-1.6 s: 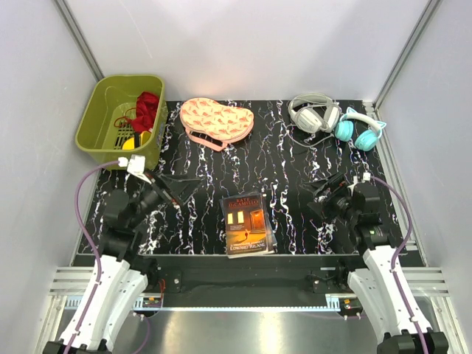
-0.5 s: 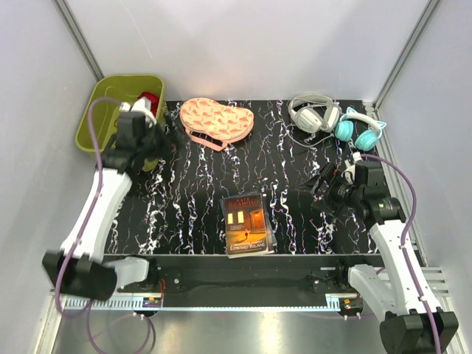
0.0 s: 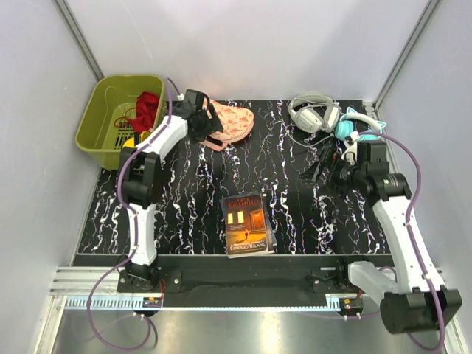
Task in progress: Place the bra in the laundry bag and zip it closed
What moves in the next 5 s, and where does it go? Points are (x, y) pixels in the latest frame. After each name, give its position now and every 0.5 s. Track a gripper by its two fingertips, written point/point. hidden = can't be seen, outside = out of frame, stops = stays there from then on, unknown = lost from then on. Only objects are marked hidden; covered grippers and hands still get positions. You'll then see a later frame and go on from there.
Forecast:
pink patterned laundry bag: (216, 122) (216, 122) (216, 122) (213, 132) (197, 165) (199, 165) (200, 165) (203, 163) (211, 157) (229, 152) (235, 153)
robot's left gripper: (204, 139)/(221, 131) (211, 136)/(219, 130) (211, 136)/(212, 134) (203, 140)/(203, 140) (192, 132)/(192, 132) (208, 130)/(208, 130) (210, 131)/(210, 131) (213, 133)/(214, 133) (155, 114)/(171, 107) (128, 110)/(140, 99) (132, 109)/(139, 98)
robot's right gripper: (300, 177)/(318, 189) (299, 175)/(318, 186) (299, 174)/(318, 185) (298, 173)/(317, 184) (271, 161)/(289, 165) (231, 156)/(248, 150) (212, 164)/(229, 154) (216, 152)/(219, 151) (244, 144)/(244, 144) (257, 139)/(275, 145) (271, 131)/(292, 137)

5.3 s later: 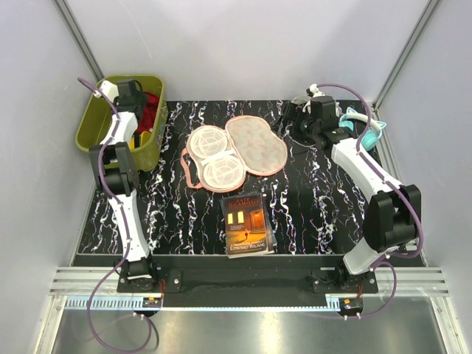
yellow bra with black straps: (136, 143) (136, 143) (136, 143) (136, 143) (131, 128) (165, 132) (197, 147) (219, 154) (235, 145) (247, 133) (241, 143)
robot's left gripper: (135, 111)/(141, 99) (129, 134)/(137, 119) (124, 137)/(138, 121) (141, 138)/(141, 138) (120, 113)/(120, 113) (153, 101)/(153, 101) (197, 122)/(197, 122) (208, 124)/(208, 124) (231, 117)/(231, 117) (247, 97)/(247, 97) (229, 120)/(229, 120)
robot's right gripper: (273, 129)/(293, 135) (274, 149)/(293, 156) (271, 162)/(289, 166) (269, 165)/(288, 168) (261, 168)/(281, 169) (248, 151)/(265, 151) (220, 146)/(232, 143) (224, 155)/(237, 154) (241, 156)/(259, 157) (251, 153)/(270, 157) (246, 144)/(262, 149)

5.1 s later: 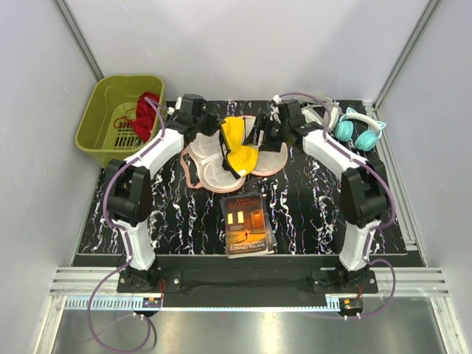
yellow bra with black straps: (237, 148) (228, 147) (224, 150) (221, 151) (218, 152) (221, 156) (221, 157) (221, 157) (221, 157) (224, 156) (225, 156)
robot's left gripper: (223, 121)/(223, 121) (210, 131)/(210, 131) (209, 134)/(209, 134) (204, 135)/(204, 135) (204, 136)/(204, 136) (196, 135)/(207, 125) (188, 130)/(202, 121) (205, 149)/(218, 143) (191, 151)/(204, 145) (201, 146)/(209, 141) (198, 141)/(210, 136)
robot's right gripper: (245, 144)/(259, 149) (241, 152)/(254, 160) (243, 156)/(248, 159) (237, 158)/(237, 158) (235, 161)/(235, 161) (229, 162)/(242, 171) (253, 149)/(271, 158) (279, 149)/(294, 154) (284, 155)/(294, 158) (289, 155)/(291, 156) (290, 153)/(290, 153)

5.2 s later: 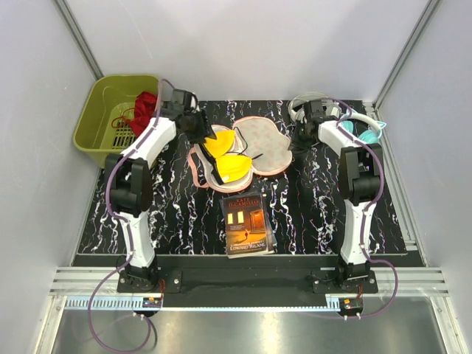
pink patterned laundry bag: (242, 153) (239, 148) (229, 150) (228, 151) (227, 152) (224, 154) (222, 157) (220, 157) (214, 156) stops
yellow bra with black straps: (225, 156) (230, 154) (227, 153) (224, 153) (223, 154) (221, 155) (220, 156) (219, 156) (214, 156) stops
robot's left gripper: (206, 141)/(215, 138) (219, 161)/(225, 159) (220, 160)/(227, 157) (200, 156)/(213, 148) (212, 170)/(219, 165) (215, 172)/(219, 169) (190, 166)/(203, 156) (203, 161)/(215, 151) (207, 156)/(207, 156) (201, 160)/(203, 159) (193, 164)/(201, 160)
robot's right gripper: (290, 149)/(290, 149) (274, 135)/(274, 135) (239, 139)/(239, 139) (231, 144)/(231, 144) (225, 145)/(225, 145) (209, 158)/(209, 158) (213, 164)/(213, 164) (211, 167)/(211, 167) (214, 175)/(221, 178) (231, 154)/(244, 163) (228, 157)/(241, 167)

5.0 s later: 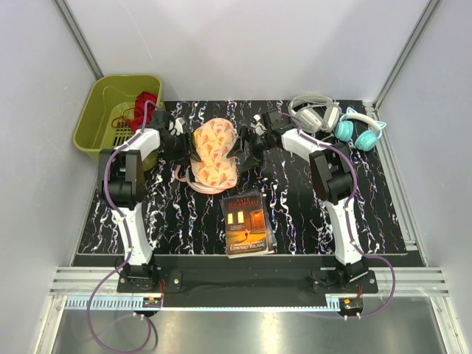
pink patterned laundry bag: (213, 156) (213, 156) (212, 155) (211, 155) (211, 155) (214, 150) (229, 143) (239, 138) (246, 136) stops
yellow bra with black straps: (213, 156) (213, 156) (212, 154) (211, 154) (211, 154) (213, 150) (226, 143) hidden hidden hidden hidden
robot's left gripper: (192, 164)/(200, 160) (188, 166)/(198, 163) (198, 165)/(198, 165) (197, 166)/(197, 166) (197, 166)/(197, 166) (186, 161)/(196, 157) (195, 160)/(213, 155) (209, 169)/(223, 164) (223, 167)/(234, 167) (226, 157)/(235, 157) (232, 155)/(234, 155)
robot's right gripper: (228, 157)/(241, 167) (227, 157)/(240, 167) (227, 159)/(240, 169) (225, 158)/(235, 167) (218, 159)/(226, 166) (219, 166)/(219, 166) (230, 159)/(230, 160) (237, 157)/(237, 158) stops

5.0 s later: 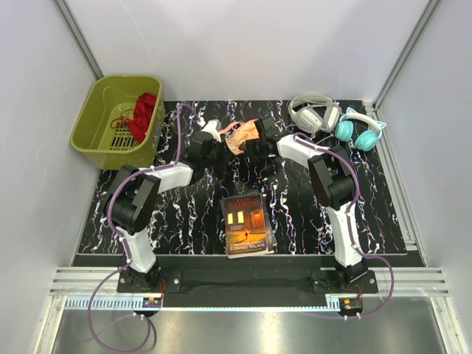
pink patterned laundry bag: (249, 136) (249, 137) (244, 139) (239, 140) (238, 142) (238, 141) (237, 138) (239, 138) (245, 137) stops
robot's left gripper: (231, 156)/(234, 156) (232, 158)/(232, 158) (232, 168)/(232, 168) (232, 169)/(232, 169) (229, 171)/(229, 171) (230, 172)/(231, 171) (212, 174)/(223, 170) (216, 165)/(224, 163) (219, 165)/(225, 164) (220, 162)/(229, 161) (226, 161)/(226, 161)
robot's right gripper: (236, 155)/(236, 155) (237, 156)/(237, 157) (236, 159)/(236, 160) (234, 158)/(236, 160) (247, 148)/(254, 164) (233, 153)/(235, 158) (234, 153)/(234, 154) stops

